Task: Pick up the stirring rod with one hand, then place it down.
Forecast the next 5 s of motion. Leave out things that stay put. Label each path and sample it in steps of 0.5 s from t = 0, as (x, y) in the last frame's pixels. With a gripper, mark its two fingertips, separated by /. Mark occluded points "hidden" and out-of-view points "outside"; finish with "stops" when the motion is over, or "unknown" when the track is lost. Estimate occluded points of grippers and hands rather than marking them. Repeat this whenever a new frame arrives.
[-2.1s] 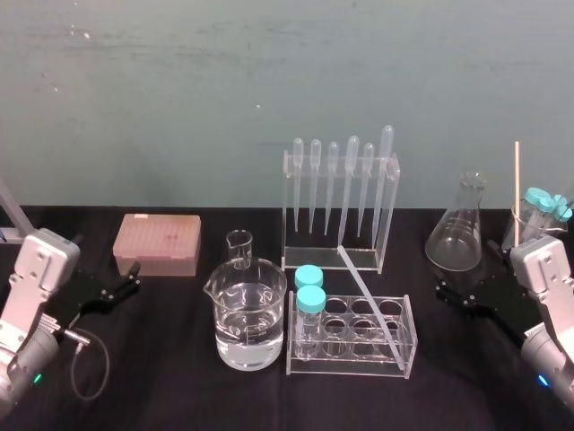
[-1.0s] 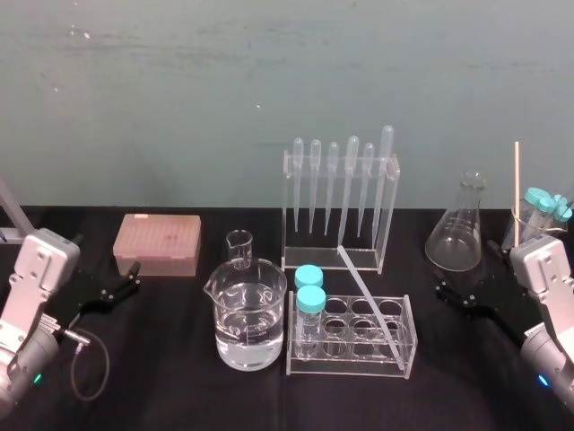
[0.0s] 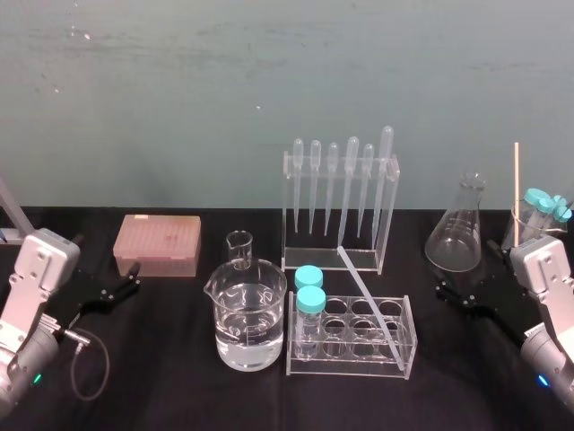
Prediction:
translucent white stirring rod: (371, 307) (371, 307) (371, 307) (371, 307) (371, 307) (372, 307) (374, 306) (376, 304) (386, 259) (398, 227) (404, 226)
robot's right gripper: (436, 269)/(485, 244) (419, 237)/(470, 204) (352, 268)/(388, 230) (330, 291)/(361, 259) (331, 291)/(362, 258) (336, 284)/(355, 263) (346, 277)/(351, 271) (349, 275)/(352, 272) (372, 182)/(376, 179) (385, 175)/(388, 171) (394, 194)/(397, 191)

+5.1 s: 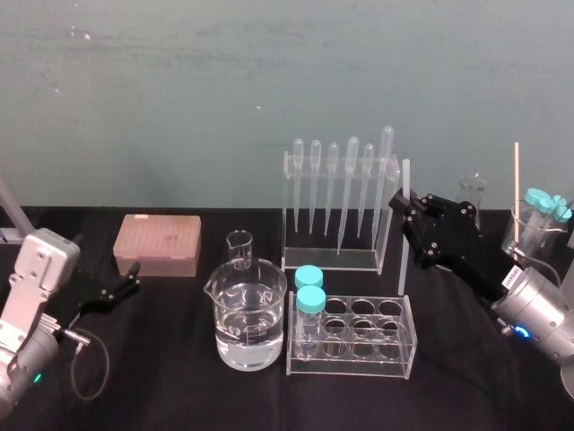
translucent white stirring rod: (405, 227) (404, 227) (404, 227) (404, 227) (404, 227) (404, 227) (404, 227) (404, 227) (404, 227) (402, 233) (392, 256)
robot's right gripper: (394, 194)/(397, 191) (392, 194)/(396, 191) (392, 194)/(395, 191) (392, 194)/(395, 191) (392, 194)/(395, 191) (392, 194)/(395, 191) (392, 194)/(395, 191) (392, 194)/(395, 191) (392, 194)/(395, 191) (388, 201)/(391, 198) (375, 226)/(378, 223)

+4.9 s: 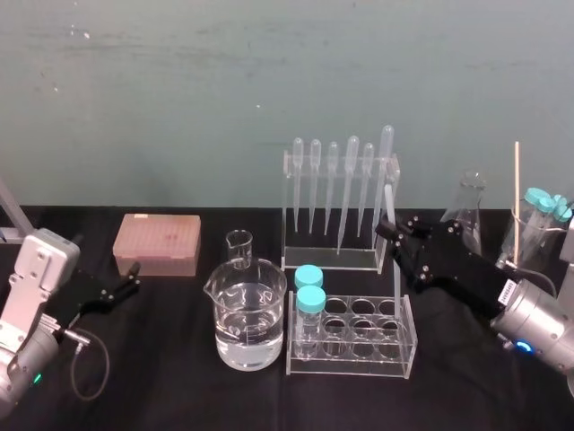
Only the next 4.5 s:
translucent white stirring rod: (395, 251) (382, 273) (375, 299) (374, 306) stops
robot's right gripper: (378, 222)/(381, 218) (364, 242)/(367, 238) (351, 271)/(353, 267) (346, 279)/(348, 275) (345, 279)/(349, 272) (336, 286)/(351, 262) (334, 283)/(360, 243) (367, 220)/(403, 184) (409, 271)/(447, 251) (406, 277)/(444, 257)

